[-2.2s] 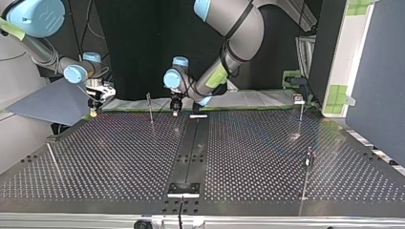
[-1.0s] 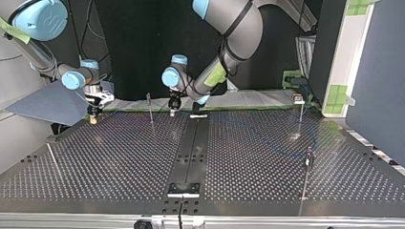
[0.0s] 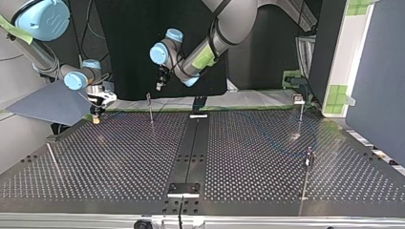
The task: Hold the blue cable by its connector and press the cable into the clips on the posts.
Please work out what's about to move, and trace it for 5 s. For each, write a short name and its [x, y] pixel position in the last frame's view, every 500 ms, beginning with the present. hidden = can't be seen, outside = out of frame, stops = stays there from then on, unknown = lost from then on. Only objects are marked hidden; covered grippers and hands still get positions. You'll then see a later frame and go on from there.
robot's left gripper: [162, 87] [153, 91] [154, 91] [155, 92] [156, 91] [157, 90] [152, 88] [151, 93] [154, 90] [158, 87] [160, 82]
robot's right gripper: [100, 119] [100, 119] [101, 119] [102, 119] [102, 119] [102, 119] [103, 119] [105, 119] [107, 120] [109, 119] [110, 120]

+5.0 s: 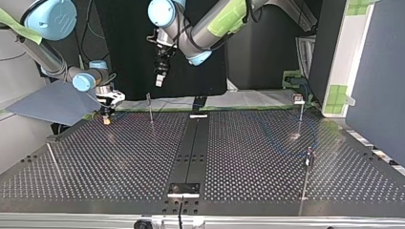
blue cable with connector: [235, 112] [236, 112] [236, 112] [237, 112] [237, 111] [235, 112] [231, 113] [223, 115] stops
robot's left gripper: [160, 82] [166, 77] [173, 74] [181, 67] [192, 56] [204, 45] [218, 34] [232, 24] stops
robot's right gripper: [110, 120] [111, 120] [112, 120] [112, 119] [115, 116] [108, 116] [101, 121] [91, 133] stops

